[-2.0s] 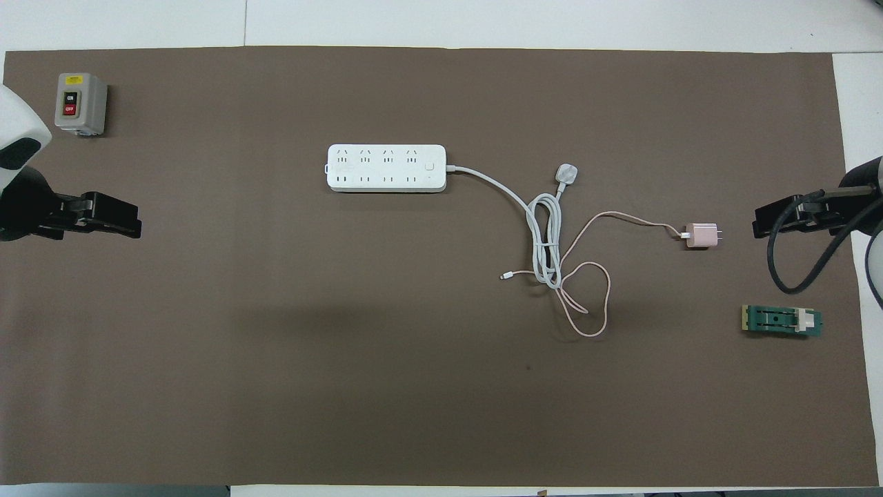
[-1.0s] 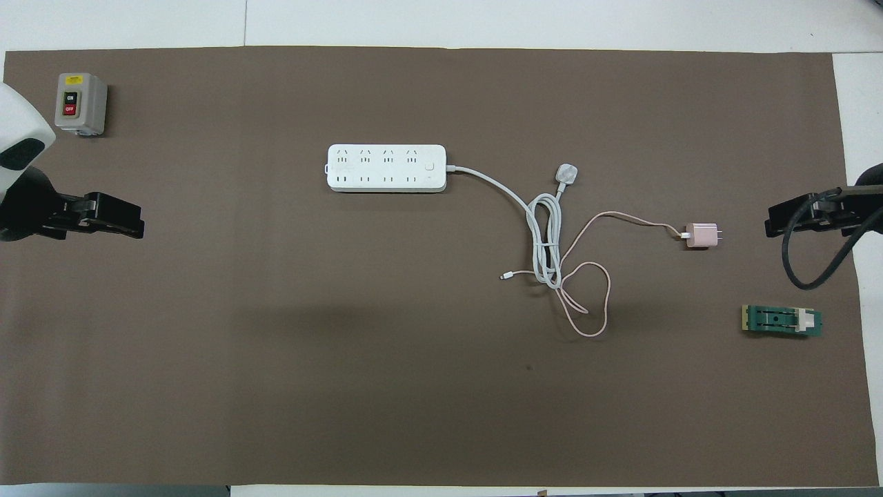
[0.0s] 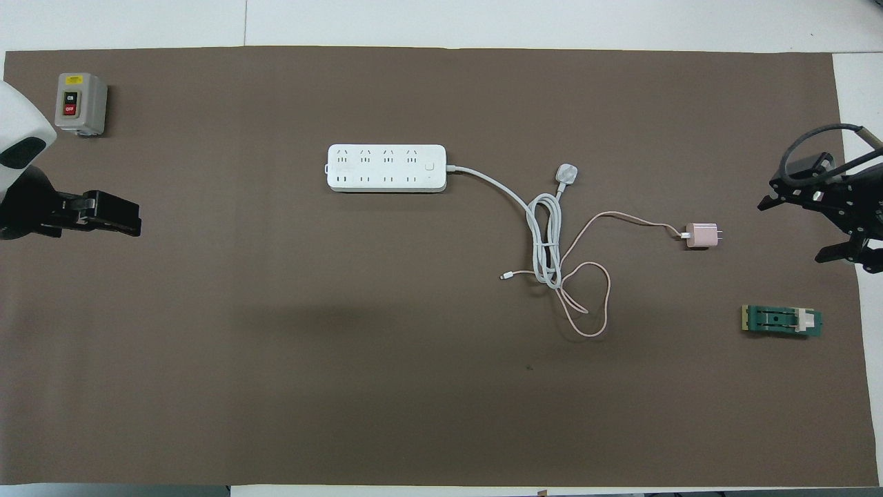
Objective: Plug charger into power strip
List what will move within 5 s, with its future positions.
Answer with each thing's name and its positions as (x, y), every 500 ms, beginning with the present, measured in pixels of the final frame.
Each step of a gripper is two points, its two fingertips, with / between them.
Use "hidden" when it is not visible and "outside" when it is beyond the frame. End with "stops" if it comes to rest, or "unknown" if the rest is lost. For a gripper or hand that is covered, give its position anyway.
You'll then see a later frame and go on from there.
pink charger: (702, 235) (702, 235) (702, 235) (702, 235) (702, 235) (702, 235) (699, 239) (687, 198) (603, 180) (510, 169) (436, 193)
robot's left gripper: (131, 226)/(56, 228) (129, 225)/(53, 226) (144, 216)/(74, 220) (200, 206)/(138, 210) (267, 201)/(223, 214) (291, 215)/(279, 231) (314, 236)/(321, 259) (368, 236)/(376, 256) (372, 226)/(378, 244) stops
robot's right gripper: (807, 264)/(764, 208) (771, 259)/(752, 203) (731, 262)/(722, 211) (716, 255)/(709, 207) (716, 260)/(710, 213) (715, 266)/(708, 220) (706, 252)/(702, 228) (694, 213)/(691, 187) (618, 195)/(615, 167) (516, 184)/(516, 155) (432, 217)/(434, 187)

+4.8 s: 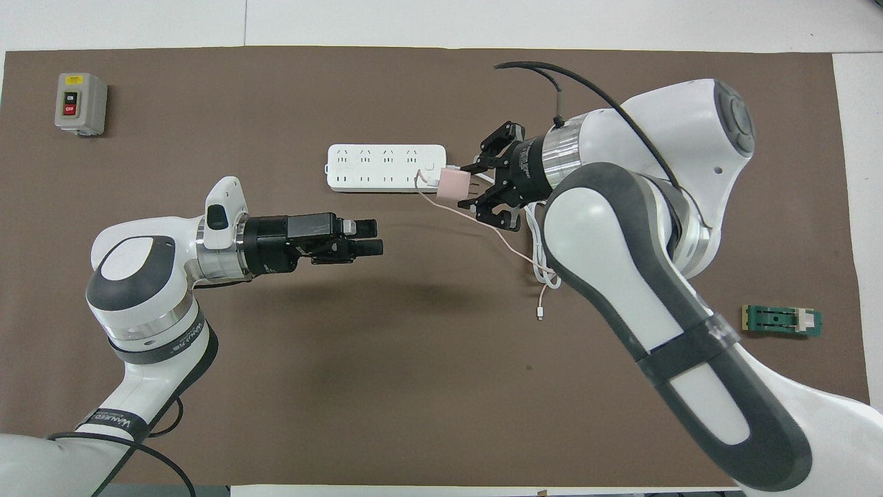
pink charger: (454, 184) (396, 213) (383, 223) (377, 228) (376, 227) (375, 224) (375, 222) (375, 222) (375, 222) (375, 223) (365, 221)
robot's left gripper: (374, 226)/(380, 244) (374, 225)/(379, 243) (374, 227)/(379, 243) (368, 225)/(373, 238) (361, 223)/(366, 235) (364, 227)/(371, 237) (366, 225)/(373, 234) (368, 214)/(375, 224) stops
robot's right gripper: (460, 204)/(462, 174) (405, 229)/(406, 199) (394, 240)/(395, 210) (387, 245)/(388, 216) stops

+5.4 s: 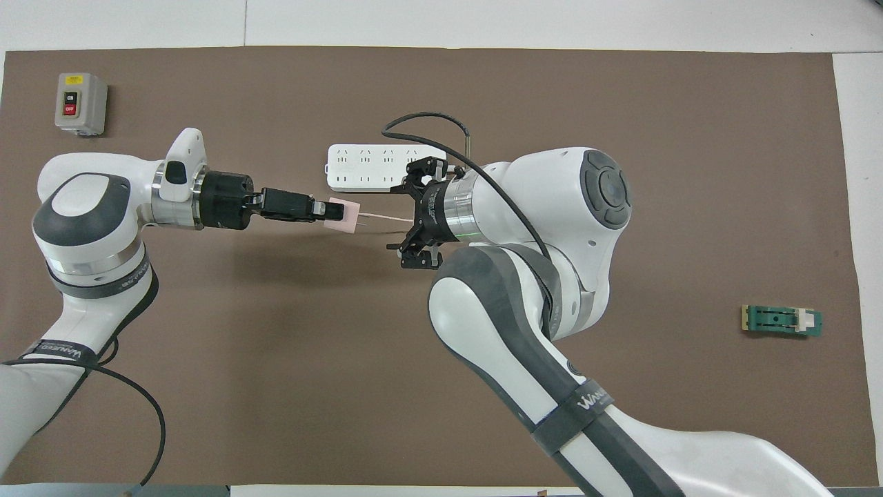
pink charger: (342, 215) (299, 199) (242, 197) (183, 200) (144, 193) (125, 186) (106, 190) (129, 181) (215, 155) (299, 135) (318, 148)
robot's left gripper: (345, 212)/(346, 214) (290, 189)/(286, 194) (234, 190)/(225, 194) (189, 199)/(176, 203) (156, 183)/(141, 187) (130, 177)/(111, 183) (116, 182)/(95, 191) (155, 161)/(133, 173) (248, 123)/(236, 142) (296, 124)/(291, 142) (322, 140)/(319, 157)
robot's right gripper: (391, 243)/(394, 194) (450, 241)/(440, 184) (601, 227)/(568, 176) (702, 236)/(641, 201) (756, 245)/(686, 220) (790, 239)/(718, 214) (825, 239)/(750, 226) outside/(811, 216) (872, 227)/(798, 222) stops

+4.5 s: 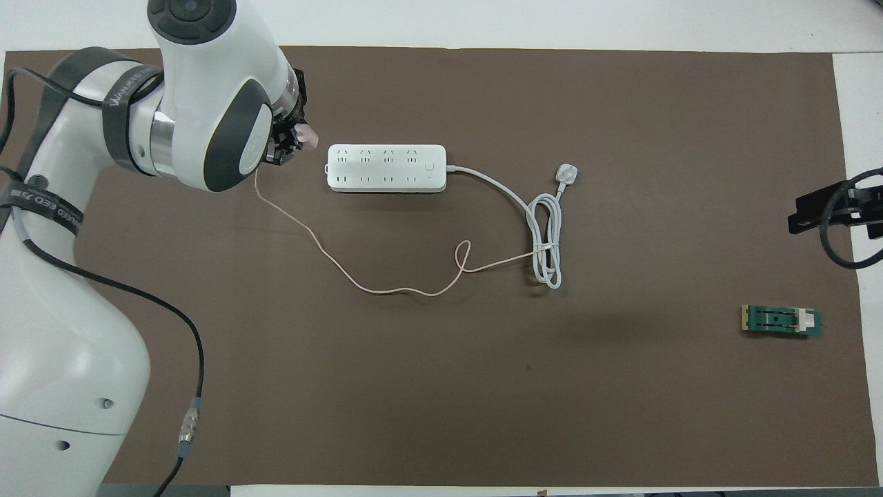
pink charger: (302, 137) (320, 150) (332, 162) (338, 169) stops
robot's left gripper: (298, 125)/(294, 143) (323, 141)/(320, 158) (330, 157)/(326, 173) (332, 157)/(329, 173) (337, 159)/(333, 175) (335, 159)/(332, 175) (333, 159)/(330, 175) (330, 158)/(328, 174) (336, 160)/(334, 176) stops

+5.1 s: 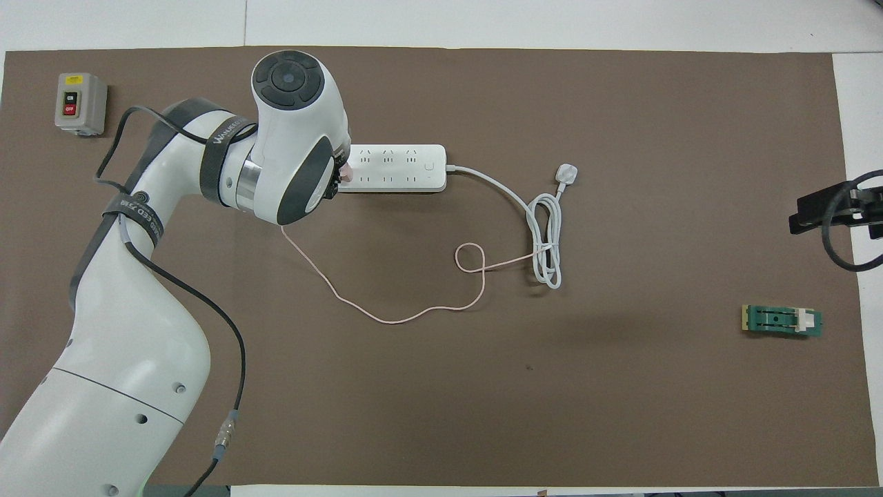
robot's left gripper: (337, 162)/(335, 178) (336, 162)/(334, 179) (336, 167)/(334, 183) (336, 166)/(334, 183) (336, 167)/(334, 182) (337, 168)/(335, 184) (337, 166)/(335, 185) (338, 150)/(332, 198) stops

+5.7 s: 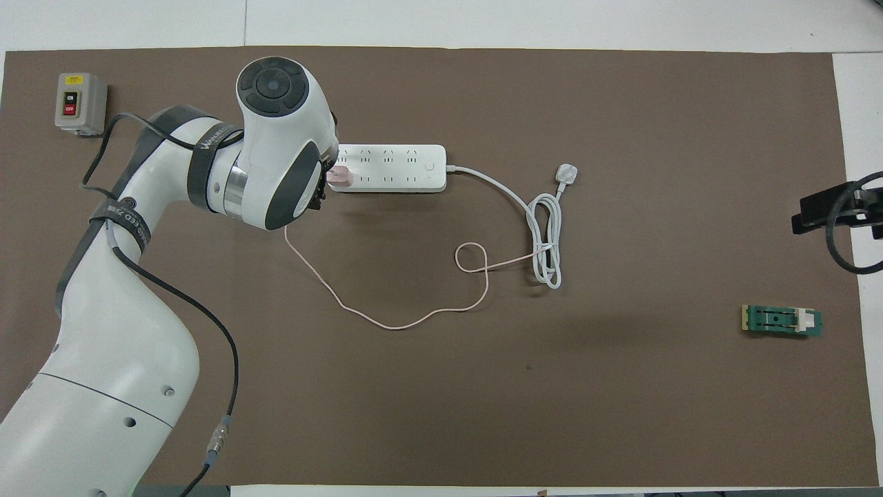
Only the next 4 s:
robot's left gripper: (328, 146)/(319, 194) (274, 119)/(242, 168) (289, 130)/(244, 168) (181, 128)/(120, 154) (85, 162)/(11, 189) (125, 165)/(53, 178) (140, 202)/(67, 203) (142, 230)/(68, 231) (144, 229)/(70, 231)

